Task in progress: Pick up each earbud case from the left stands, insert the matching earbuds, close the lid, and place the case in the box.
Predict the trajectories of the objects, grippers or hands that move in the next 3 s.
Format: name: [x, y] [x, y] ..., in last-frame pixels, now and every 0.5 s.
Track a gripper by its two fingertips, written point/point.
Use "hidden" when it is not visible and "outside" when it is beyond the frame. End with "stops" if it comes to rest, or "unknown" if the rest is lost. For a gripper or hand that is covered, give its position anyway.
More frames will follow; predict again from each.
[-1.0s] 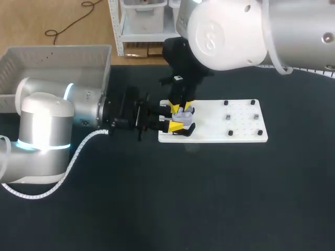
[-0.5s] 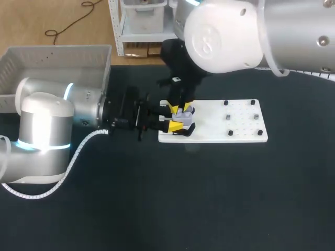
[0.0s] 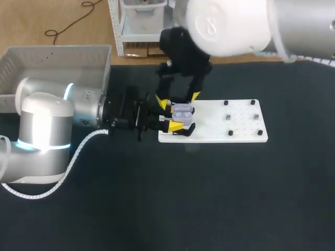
lavender earbud case: [182, 115] [182, 115] [182, 115] [182, 115] [182, 117] [181, 115] [177, 109]
robot's left gripper: [183, 117]/[182, 124] [183, 117]/[182, 124] [183, 117]/[182, 124] [183, 117]/[182, 124] [183, 117]/[182, 124] [183, 117]/[182, 124] [176, 106]/[176, 112]
robot's right gripper: [165, 108]/[188, 102] [185, 89]/[218, 91] [184, 101]/[217, 105] [185, 106]/[218, 110] [184, 110]/[218, 113] [194, 91]/[229, 92] [208, 90]/[244, 92]

